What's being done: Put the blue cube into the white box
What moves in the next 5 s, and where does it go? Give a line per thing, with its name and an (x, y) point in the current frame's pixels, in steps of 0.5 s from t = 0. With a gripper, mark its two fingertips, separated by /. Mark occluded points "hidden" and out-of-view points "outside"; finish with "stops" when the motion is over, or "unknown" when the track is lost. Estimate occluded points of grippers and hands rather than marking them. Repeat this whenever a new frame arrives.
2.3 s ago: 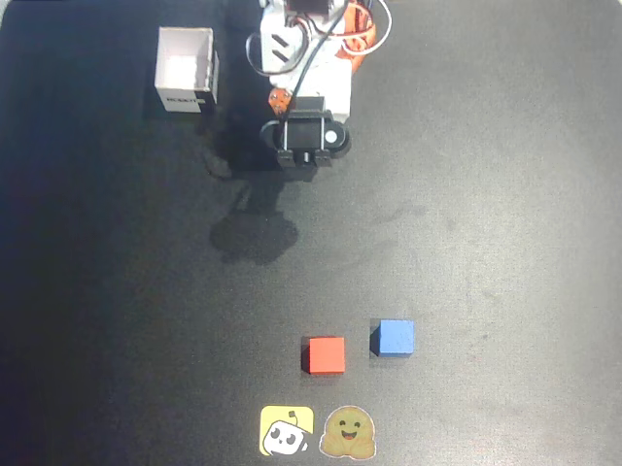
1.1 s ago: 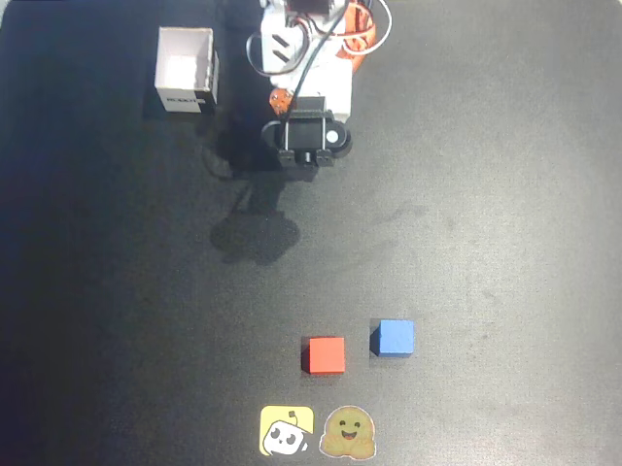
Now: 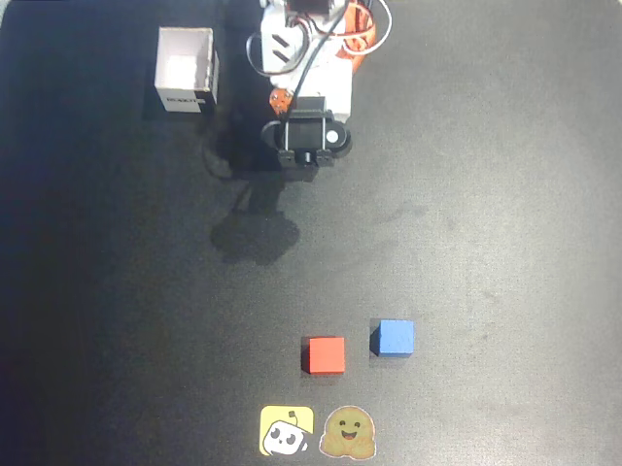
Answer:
blue cube: (396, 338) (396, 338) (396, 338) (396, 338) (396, 338) hidden hidden (396, 338) (396, 338) (400, 337) (383, 328)
gripper: (309, 168)/(309, 168) (309, 176)/(309, 176) (319, 195)/(319, 195) (397, 267)/(397, 266) (410, 311)/(410, 308) (405, 335)/(405, 320) (412, 345)/(413, 311) (423, 346)/(424, 305) (427, 355)/(427, 313) (427, 359)/(428, 335) (407, 348)/(407, 324)

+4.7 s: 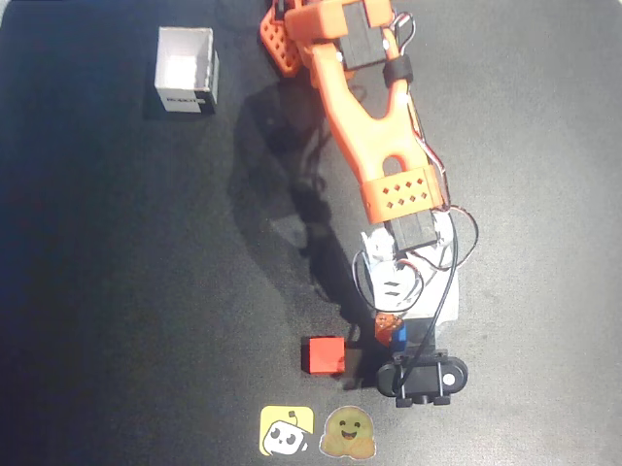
blue cube: (403, 337) (370, 322) (279, 247) hidden hidden (181, 30) (165, 31) (173, 37) (184, 62) stops
gripper: (426, 359)/(427, 336) (386, 335)/(385, 310) (297, 285)/(298, 261) (212, 183)/(219, 162) (171, 91)/(185, 74) (172, 60)/(189, 46) (149, 45)/(170, 35) (164, 56)/(184, 46) (169, 67)/(191, 56) (169, 66)/(172, 65) (186, 126)/(186, 126)

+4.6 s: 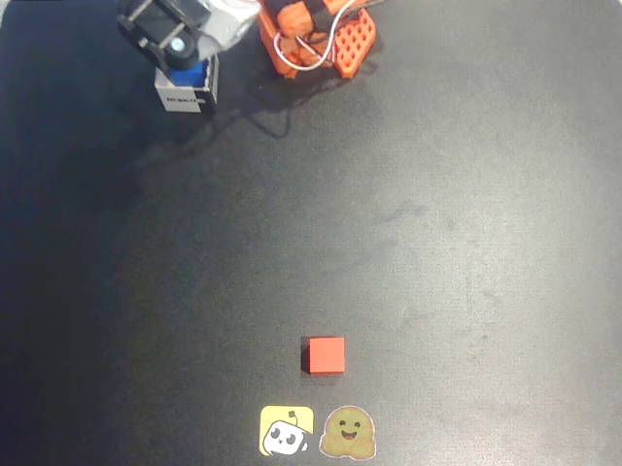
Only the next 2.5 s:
gripper: (164, 67)/(165, 67) (207, 143)/(207, 143) (295, 172)/(295, 172) (304, 179)/(304, 179) (292, 166)/(292, 166) (292, 167)/(292, 166)

